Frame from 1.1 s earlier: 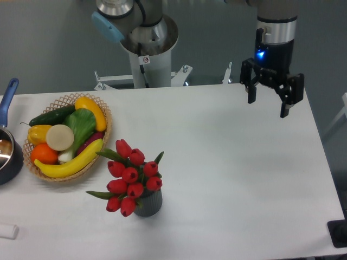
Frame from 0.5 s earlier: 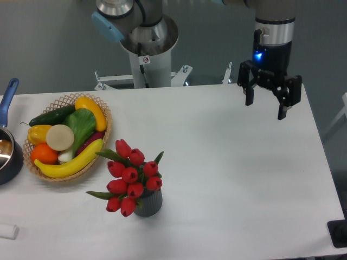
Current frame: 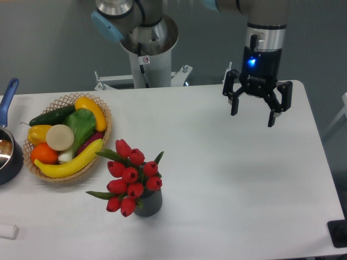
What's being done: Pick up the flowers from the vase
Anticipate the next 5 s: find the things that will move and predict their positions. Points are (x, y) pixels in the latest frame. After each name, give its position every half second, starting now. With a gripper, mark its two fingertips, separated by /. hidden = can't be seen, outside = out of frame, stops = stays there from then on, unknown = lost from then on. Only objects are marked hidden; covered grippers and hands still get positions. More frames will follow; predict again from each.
gripper: (270, 124)/(236, 114) (247, 136)/(212, 126) (227, 149)/(194, 135) (205, 153)/(175, 138) (175, 160)/(148, 140) (167, 169)/(141, 147) (166, 180)/(141, 157) (157, 184)/(133, 160) (154, 187)/(130, 162) (148, 186)/(133, 170) (145, 183)/(134, 173)

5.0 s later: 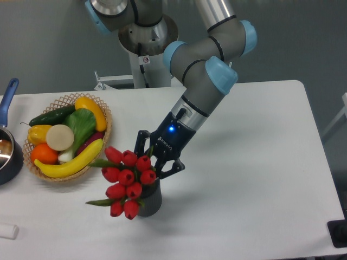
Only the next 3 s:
red tulip bouquet: (127, 181) (123, 178) (124, 167) (125, 156) (129, 146) (134, 137) (144, 129)
gripper: (145, 183)/(134, 173) (144, 181)/(134, 172) (142, 176)/(132, 167) (142, 164)/(131, 154) (145, 153)/(133, 143) (147, 148)/(135, 138) (157, 143)/(145, 134)

